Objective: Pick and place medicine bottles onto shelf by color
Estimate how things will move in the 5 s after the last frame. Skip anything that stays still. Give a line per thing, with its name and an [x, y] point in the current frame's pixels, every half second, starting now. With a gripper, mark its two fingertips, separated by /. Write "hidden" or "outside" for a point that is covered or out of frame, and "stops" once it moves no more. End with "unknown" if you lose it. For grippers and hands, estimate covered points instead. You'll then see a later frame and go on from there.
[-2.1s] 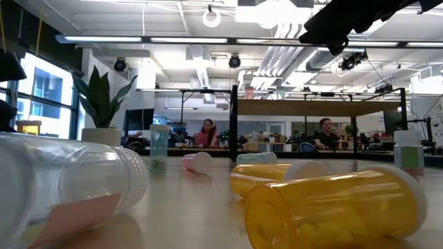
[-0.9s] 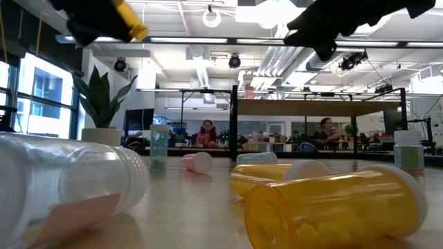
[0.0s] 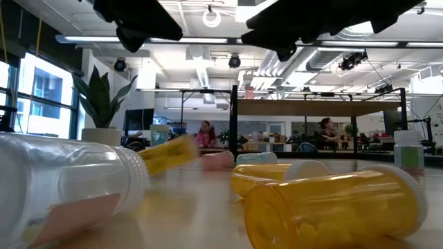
amber pill bottle with white cap: [162, 157] [116, 181] [124, 180] stops
white bottle with green label: [408, 153] [408, 153] [408, 153] [408, 153] [408, 153] [408, 153] [408, 153] [393, 140] [378, 127] [363, 114] [309, 59]
clear pill bottle with pink label: [64, 189] [73, 189] [80, 189] [75, 189] stops
robot's left gripper: [188, 41]/[188, 39] [182, 43]/[182, 41] [175, 54]/[175, 53] stops
robot's right gripper: [245, 28]/[240, 41] [252, 54]/[249, 70] [295, 91]/[296, 99] [359, 97]/[358, 95] [391, 83]/[393, 81] [387, 84]/[392, 91] [397, 119]/[405, 124] [396, 128]/[404, 131] [404, 142]/[409, 142] [357, 100]/[360, 103] [297, 43]/[303, 44]

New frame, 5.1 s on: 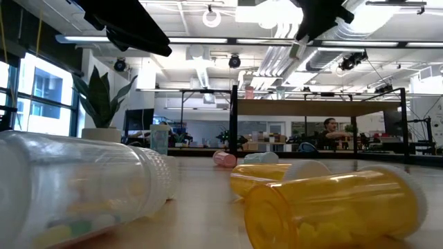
white bottle with green label: [298, 48] [313, 71] [310, 91] [314, 93] stops
robot's left gripper: [176, 57]/[176, 51] [176, 57]/[176, 51] [176, 57]/[176, 51] [176, 57]/[176, 51] [176, 57]/[176, 51] [175, 57]/[175, 51] [175, 58]/[173, 51] [156, 85]/[143, 77] [154, 122]/[132, 115] [146, 168]/[123, 173] [150, 179]/[130, 187]
robot's right gripper: [300, 41]/[305, 42] [312, 65]/[319, 66] [307, 86]/[314, 87] [312, 91]/[318, 91] [310, 91]/[320, 91] [308, 86]/[318, 87] [310, 61]/[319, 64] [312, 64]/[320, 67] [308, 59]/[316, 62] stops

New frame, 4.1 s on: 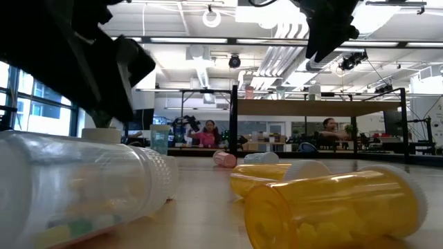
amber pill bottle with white cap: [127, 179] [128, 179] [130, 179] [132, 178] [169, 143] [248, 32] [259, 18] [260, 9] [260, 11] [260, 15] [260, 15]
robot's left gripper: [153, 134]/[131, 130] [145, 176]/[122, 183] [150, 179]/[130, 187] [147, 199]/[132, 206] [172, 167]/[165, 171] [245, 58]/[245, 56] [275, 26]/[276, 20] [264, 22]/[263, 15] [262, 28]/[262, 21] [262, 32]/[262, 25] [262, 31]/[262, 25]
robot's right gripper: [308, 59]/[316, 62] [308, 59]/[316, 62] [308, 59]/[316, 62] [308, 59]/[316, 62] [305, 48]/[310, 55] [307, 18]/[307, 26] [325, 42]/[319, 51] [318, 13]/[310, 27] outside/[280, 1] outside outside

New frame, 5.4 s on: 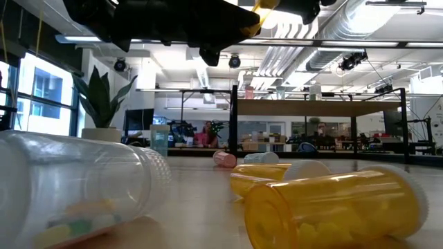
amber pill bottle with white cap: [260, 15] [261, 15] [262, 14] [269, 9] [297, 22] [320, 47] [332, 71] [342, 92] [347, 94] stops
robot's left gripper: [262, 31]/[262, 25] [262, 32]/[262, 26] [260, 46]/[262, 35] [239, 44]/[240, 30] [220, 51]/[221, 41] [219, 54]/[219, 45] [219, 54]/[219, 45] [218, 56]/[218, 47] [217, 56]/[218, 47] [216, 58]/[217, 50] [216, 60]/[216, 51]
robot's right gripper: outside/[259, 5] outside/[260, 3] outside/[261, 6] outside [301, 15]/[306, 17] [325, 48]/[332, 47] [336, 69]/[342, 68] [338, 90]/[345, 89] [342, 92]/[349, 91] [339, 90]/[351, 88] [337, 70]/[349, 72]

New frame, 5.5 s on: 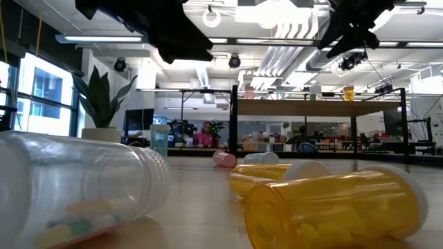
teal pill bottle with white cap: [159, 148] [159, 148] [159, 148] [159, 148] [159, 148] [159, 148] [159, 148] [178, 131] [197, 114] [218, 93] [237, 71]
robot's left gripper: [213, 59]/[215, 51] [194, 62]/[194, 53] [165, 95]/[162, 89] [143, 120]/[141, 117] [142, 141]/[140, 139] [157, 162]/[157, 164] [169, 162]/[170, 166] [170, 163]/[170, 165] [180, 147]/[181, 147] [227, 116]/[227, 115] [245, 91]/[245, 90]
robot's right gripper: [318, 50]/[326, 58] [309, 69]/[317, 76] [284, 85]/[290, 91] [273, 80]/[279, 86] [260, 46]/[266, 55] [259, 44]/[266, 52] [260, 45]/[266, 52] [260, 45]/[266, 52] [259, 43]/[265, 51] [254, 26]/[254, 37] [247, 27]/[240, 38]

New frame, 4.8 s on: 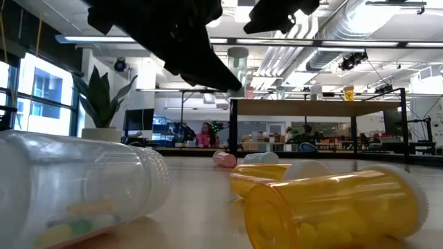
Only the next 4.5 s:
teal pill bottle with white cap: [237, 73] [238, 69] [242, 65] [243, 63] [250, 50] [258, 35] [280, 25] [290, 62] [291, 82] [288, 87]
robot's left gripper: [244, 93]/[244, 92] [246, 90]/[246, 89] [249, 85]/[250, 83] [250, 82]/[252, 81] [250, 80]/[253, 78] [228, 49]/[229, 42] [210, 85]/[214, 84] [211, 86]/[216, 84] [211, 86]/[215, 85] [215, 81]/[219, 79]
robot's right gripper: [249, 20]/[245, 32] [239, 39]/[233, 49] [237, 47]/[233, 55] [237, 49]/[235, 54] [239, 52]/[237, 57] [253, 23]/[253, 27] [276, 7]/[280, 9] [283, 56]/[289, 57] [285, 75]/[290, 75] [282, 80]/[287, 81]

